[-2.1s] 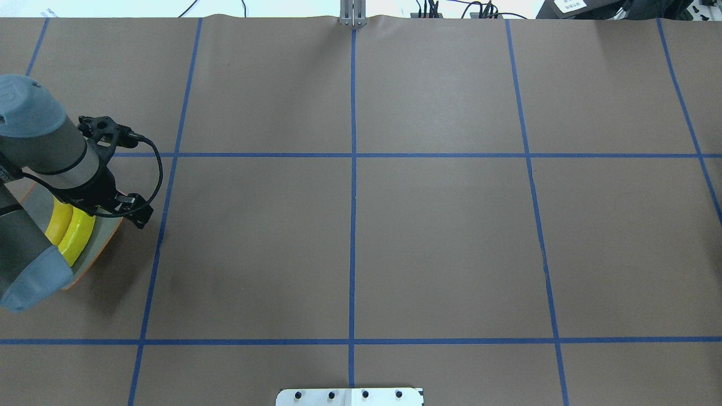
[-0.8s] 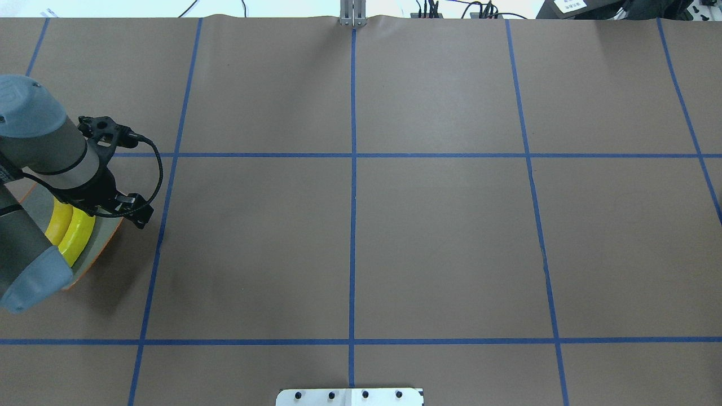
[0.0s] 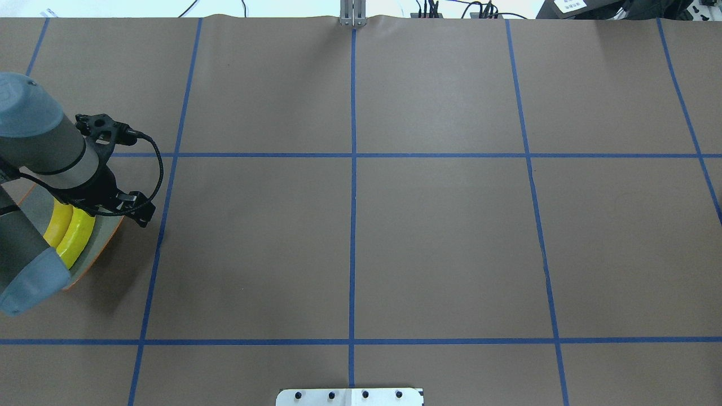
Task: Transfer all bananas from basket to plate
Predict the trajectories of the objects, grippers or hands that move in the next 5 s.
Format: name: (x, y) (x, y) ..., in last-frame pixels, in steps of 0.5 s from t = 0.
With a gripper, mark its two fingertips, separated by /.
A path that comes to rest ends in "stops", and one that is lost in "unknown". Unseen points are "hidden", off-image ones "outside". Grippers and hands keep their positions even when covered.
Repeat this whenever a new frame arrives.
yellow banana: hidden hidden hidden hidden hidden (653, 113) (493, 125) (454, 149) (415, 173) (401, 183) (397, 187)
robot's left gripper: (98, 212)/(144, 222) (99, 212)/(145, 222) (99, 212)/(145, 222) (108, 207)/(154, 218) (141, 195)/(186, 205) (190, 183)/(231, 183) (229, 167)/(270, 160) (292, 150)/(329, 134) (336, 157)/(374, 136) (358, 172)/(395, 146) (369, 167)/(405, 139)
robot's right gripper: outside outside outside outside outside (580, 119)/(594, 124) (472, 137)/(487, 143) (425, 166)/(441, 173) (399, 191)/(415, 197) (392, 191)/(409, 197) (387, 199)/(404, 205)

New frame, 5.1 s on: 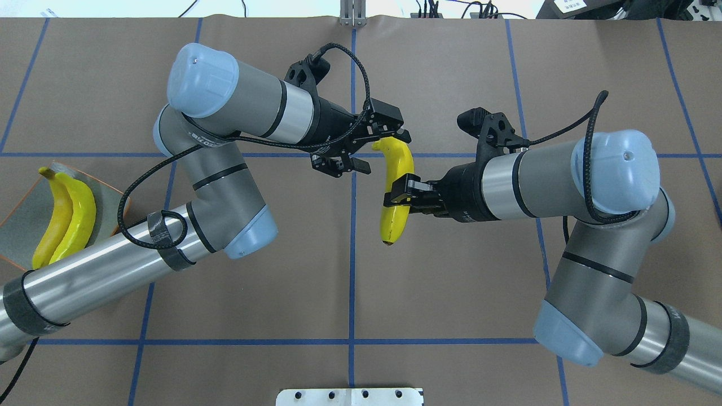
yellow banana: (396, 188) (394, 192) (392, 193) (360, 196) (272, 196) (180, 190) (95, 181) (18, 174) (7, 191) (12, 214) (18, 221)
robot's left gripper: (370, 167)/(406, 139) (380, 173)/(414, 147) (393, 169)/(409, 158) (369, 175)/(384, 164) (275, 172)/(289, 164) (201, 172)/(216, 169) (110, 157)/(128, 160) (29, 163)/(51, 169) (11, 187)/(34, 193) (16, 206)/(37, 212) (18, 208)/(39, 214)
robot's right gripper: (386, 201)/(403, 206) (384, 204)/(401, 210) (385, 205)/(403, 211) (417, 202)/(456, 216) (443, 186)/(480, 202) (447, 186)/(483, 200) (456, 186)/(491, 201) stops

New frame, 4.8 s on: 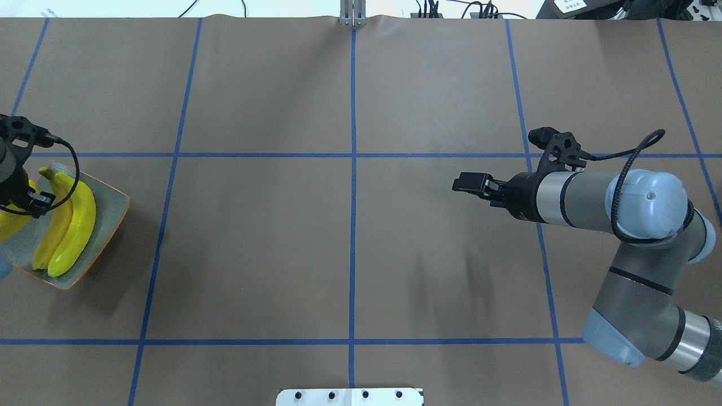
yellow banana: (12, 218) (26, 227) (34, 230) stops
robot's left gripper: (17, 208)/(38, 214) (18, 210)/(41, 216) (11, 202)/(57, 216) (41, 184)/(87, 199) (78, 173)/(124, 185) (86, 174)/(132, 184) stops
robot's right gripper: (456, 185)/(490, 200) (455, 185)/(489, 200) (454, 184)/(488, 199) (463, 183)/(498, 198) (524, 173)/(560, 188) (657, 162)/(697, 168) outside outside outside outside outside

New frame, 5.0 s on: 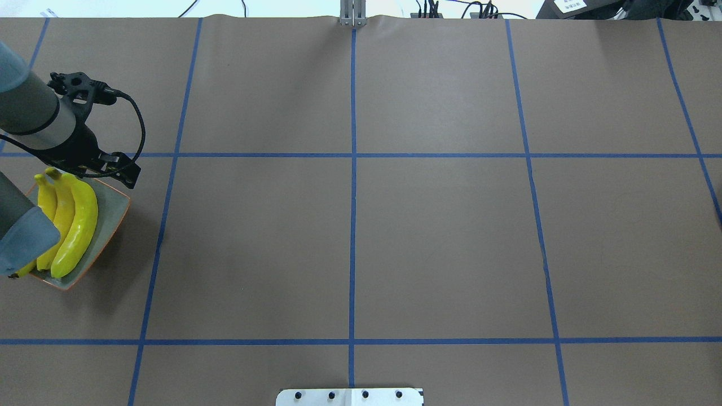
yellow banana: hidden hidden hidden hidden hidden hidden hidden (707, 111) (601, 106) (526, 122) (456, 136)
robot's left gripper: (86, 174)/(132, 184) (86, 174)/(132, 184) (85, 175)/(131, 185) (84, 175)/(130, 185) (84, 174)/(130, 184) (85, 174)/(131, 184) (95, 170)/(142, 178) (132, 150)/(178, 155) (186, 139)/(225, 136) (245, 136)/(281, 132) (304, 153)/(341, 154)
robot's right gripper: outside outside outside outside outside outside outside (706, 106)/(721, 109) (596, 101)/(610, 106) (500, 118)/(513, 124) (452, 130)/(466, 137)

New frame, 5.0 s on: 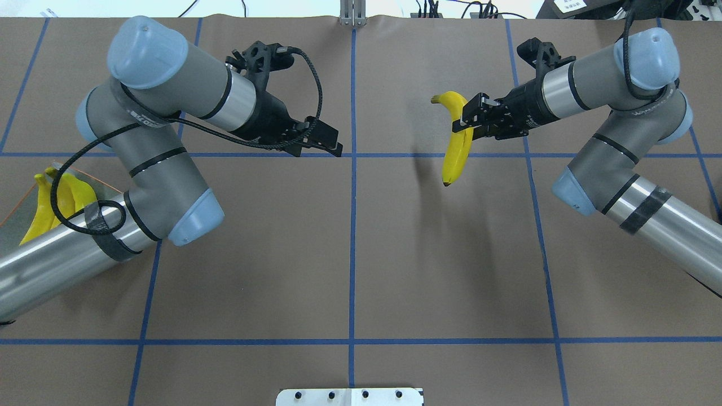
yellow banana: (458, 135) (432, 144) (415, 153) (405, 161) (397, 167) (397, 169) (372, 168) (270, 164) (190, 184) (140, 206) (111, 216)
robot's left gripper: (298, 151)/(335, 151) (341, 174)/(379, 178) (360, 181)/(399, 187) (371, 183)/(410, 189) (378, 186)/(416, 192) (392, 190)/(408, 191) (369, 188)/(385, 188) (266, 187)/(283, 189) (172, 198)/(190, 206) (117, 223)/(135, 234) (83, 236)/(101, 248)
robot's right gripper: (454, 129)/(468, 136) (426, 136)/(440, 145) (405, 150)/(420, 159) (395, 157)/(410, 166) (394, 158)/(409, 167) (393, 157)/(411, 168) (414, 143)/(445, 164) (434, 139)/(463, 160) (442, 141)/(470, 162) stops

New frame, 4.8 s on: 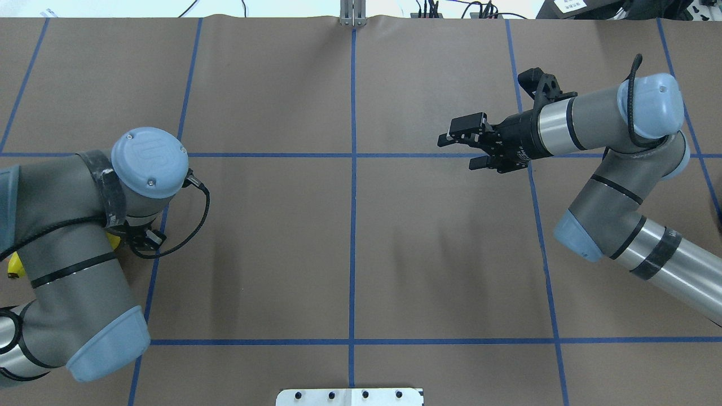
yellow banana: (120, 214) (100, 218) (94, 220) stops
robot's left gripper: (93, 233)/(111, 244) (76, 241)/(92, 253) (59, 241)/(75, 254) (57, 243)/(73, 256) (56, 230)/(89, 258) (45, 197)/(92, 231) (39, 153)/(93, 179) (8, 109)/(59, 122) outside/(28, 104) outside/(3, 105) outside
robot's right gripper: (439, 143)/(468, 164) (435, 144)/(464, 165) (432, 146)/(461, 167) (431, 146)/(460, 166) (431, 145)/(460, 166) (435, 142)/(464, 163) (499, 131)/(527, 149) (607, 116)/(638, 124) (688, 109)/outside outside outside

